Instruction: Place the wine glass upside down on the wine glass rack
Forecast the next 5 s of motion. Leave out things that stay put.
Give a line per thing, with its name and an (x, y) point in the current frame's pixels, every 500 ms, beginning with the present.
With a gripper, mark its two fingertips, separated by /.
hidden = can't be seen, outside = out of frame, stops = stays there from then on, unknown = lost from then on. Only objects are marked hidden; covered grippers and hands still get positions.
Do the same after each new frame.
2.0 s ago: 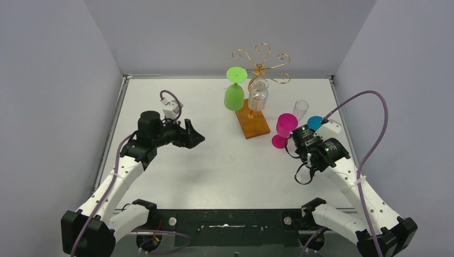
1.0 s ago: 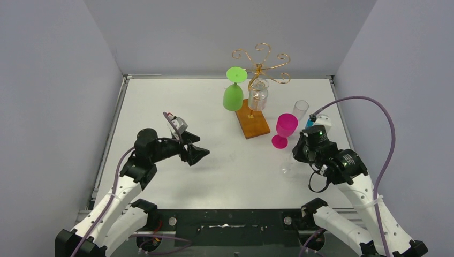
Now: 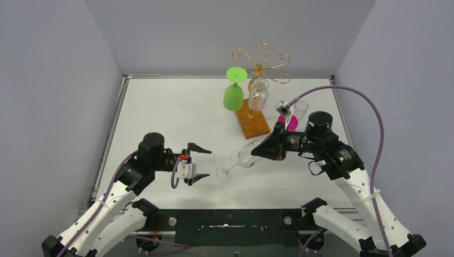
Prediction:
clear wine glass: (243, 158) (236, 154) (235, 155) (230, 151) (223, 141) (212, 131) (207, 128) (211, 131) (207, 130) (204, 99) (217, 60)
robot's left gripper: (212, 155)/(210, 173) (214, 165)/(212, 175) (213, 173)/(213, 174) (213, 175)/(213, 175) (213, 168)/(213, 169) (210, 153)/(210, 153) (208, 148)/(208, 148) (211, 148)/(211, 148) (202, 142)/(206, 149) (177, 132)/(189, 145) (179, 138)/(193, 148)
robot's right gripper: (252, 152)/(252, 152) (246, 147)/(246, 147) (243, 144)/(243, 144) (249, 141)/(254, 136) (253, 142)/(260, 138) (242, 148)/(249, 142) (222, 149)/(226, 144) (215, 145)/(218, 142) (211, 143)/(211, 143) (202, 106)/(202, 106) (218, 52)/(218, 52)

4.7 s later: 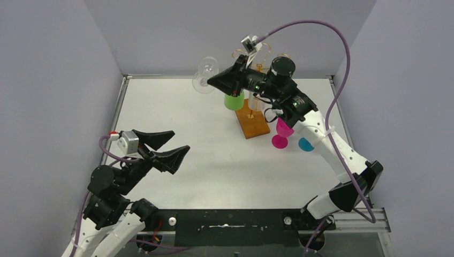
clear wine glass: (206, 75) (226, 47) (239, 33) (243, 40) (247, 47) (250, 52) (254, 52) (256, 50) (260, 50) stops
robot's right gripper: (208, 81)/(208, 81) (227, 38)/(227, 38) (241, 28)/(241, 28) (245, 38)/(245, 38) (249, 41)/(249, 42) (251, 48)/(251, 48) (255, 47)/(255, 47) (258, 45)/(258, 46) (262, 45)/(262, 45) (265, 40)/(265, 40) (262, 41)/(262, 41)

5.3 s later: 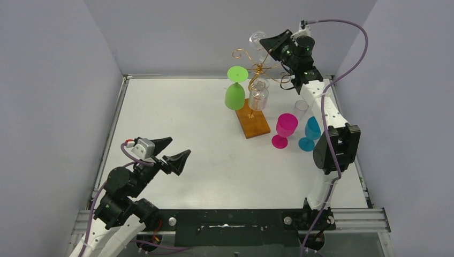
clear wine glass: (260, 47) (263, 59) (262, 67) stops
robot's left gripper: (173, 139)/(189, 149) (173, 139)/(189, 149) (173, 139)/(189, 149) (173, 139)/(189, 150) (173, 139)/(189, 150) (174, 139)/(193, 147) (181, 135)/(200, 142) (178, 137)/(195, 148) (179, 137)/(196, 150) (189, 142)/(202, 158) (195, 148)/(205, 168)
robot's right gripper: (261, 40)/(261, 41) (259, 41)/(261, 44) (258, 39)/(264, 45) (256, 42)/(265, 48) (258, 40)/(269, 47) (278, 69)/(293, 73) (291, 113)/(307, 114) (285, 124)/(292, 123) (278, 125)/(284, 124) (278, 127)/(281, 126) (279, 131)/(280, 131)

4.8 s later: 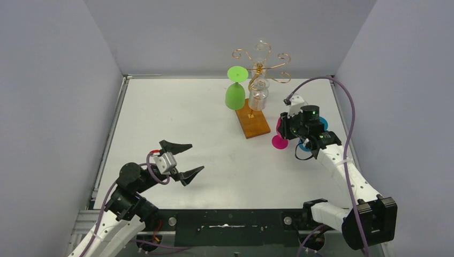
pink wine glass: (285, 131) (283, 138) (264, 149) (246, 157) (236, 161) (233, 160) (224, 149) (217, 142) (219, 142) (221, 144) (223, 136)
robot's left gripper: (193, 146)/(204, 165) (198, 150)/(205, 171) (201, 155)/(205, 176) (207, 164)/(207, 180) (211, 169)/(210, 181) (212, 178)/(212, 178) (210, 176)/(210, 176) (212, 161)/(212, 161) (215, 154)/(215, 154) (214, 153)/(214, 153) (205, 143)/(212, 151)
robot's right gripper: (278, 129)/(281, 128) (279, 132)/(279, 132) (268, 146)/(268, 145) (257, 153)/(257, 153) (248, 153)/(248, 153) (245, 150)/(245, 149) (250, 142)/(256, 135) (246, 150)/(249, 144) (227, 152)/(230, 148) stops

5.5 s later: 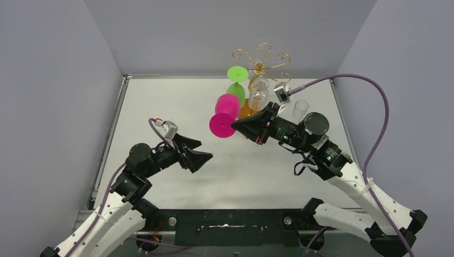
pink wine glass: (225, 115) (257, 67) (291, 39) (314, 39) (307, 49) (298, 55) (287, 53) (279, 55) (277, 59) (281, 62) (284, 64)
robot's right gripper: (232, 124)/(232, 124) (254, 80)/(254, 80) (279, 50)/(279, 50) (310, 40)/(310, 40) (311, 45)/(311, 45) (304, 50)/(304, 50) (292, 48)/(292, 48) (285, 50)/(285, 50) (283, 54)/(283, 54) (287, 58)/(287, 58) (291, 58)/(291, 58)

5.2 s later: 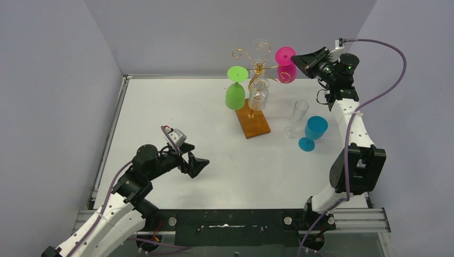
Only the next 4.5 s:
pink wine glass: (286, 65) (285, 65) (284, 65) (282, 70) stops
robot's right gripper: (292, 58)/(292, 58) (294, 56)/(294, 56) (293, 55)/(293, 55) (290, 52)/(291, 54) (287, 52)/(290, 60) (293, 60)/(303, 71) (305, 88)/(318, 102) (315, 106)/(317, 110) (309, 106)/(312, 109) (304, 108)/(307, 111)

